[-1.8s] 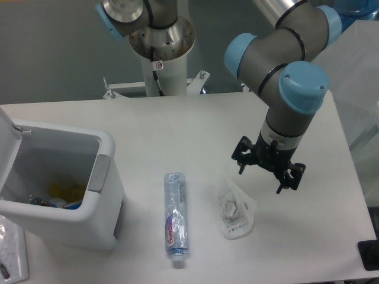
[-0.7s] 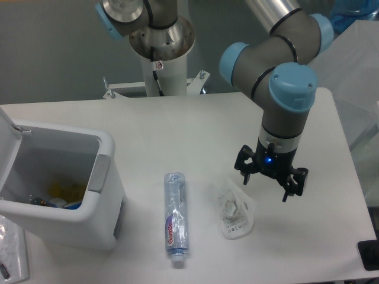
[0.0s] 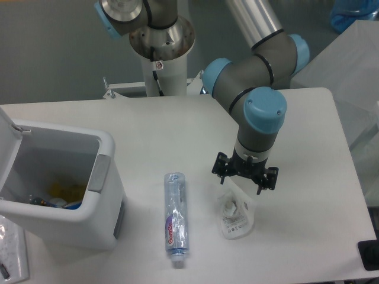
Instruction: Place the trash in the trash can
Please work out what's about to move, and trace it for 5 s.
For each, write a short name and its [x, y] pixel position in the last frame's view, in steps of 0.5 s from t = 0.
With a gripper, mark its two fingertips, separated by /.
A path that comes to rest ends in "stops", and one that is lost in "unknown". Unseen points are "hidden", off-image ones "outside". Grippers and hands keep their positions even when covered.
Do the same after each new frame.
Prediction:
clear plastic wrapper: [236, 211] [236, 211] [235, 213] [231, 217] [214, 224] [195, 221] [159, 209] [85, 176] hidden hidden hidden
gripper: [257, 191]/[224, 181] [254, 204]/[221, 196] [250, 204]/[218, 196] [236, 202]/[232, 201] [229, 207]/[229, 207] [222, 222]/[222, 222] [188, 192]/[188, 192] [95, 149]/[95, 149] [56, 142]/[47, 134] [77, 154]/[40, 126] [163, 212]/[115, 191]

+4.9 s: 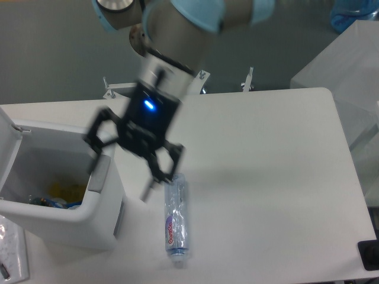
clear plastic water bottle: [176, 217] [176, 217] [176, 217] [176, 217] [176, 217] [177, 217] [179, 218] [181, 231] [182, 248] [139, 212] [72, 179]
gripper: [142, 194]/[95, 171] [200, 249]/[158, 235] [212, 258]/[175, 252] [196, 259]/[162, 255] [195, 259]/[163, 255] [185, 259]/[170, 257] [177, 258]/[175, 258] [182, 267]/[182, 267] [178, 283]/[178, 283] [125, 242]/[125, 242] [31, 193]/[31, 193]

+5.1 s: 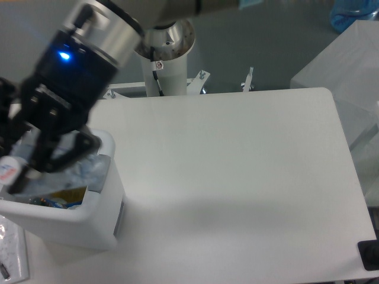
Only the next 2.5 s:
clear plastic water bottle: [56, 172] [46, 174] [43, 175] [49, 174] stops
gripper: outside outside [4, 205]/outside [78, 215]/[31, 181] [233, 216]/[187, 199] [305, 201]/[263, 190]

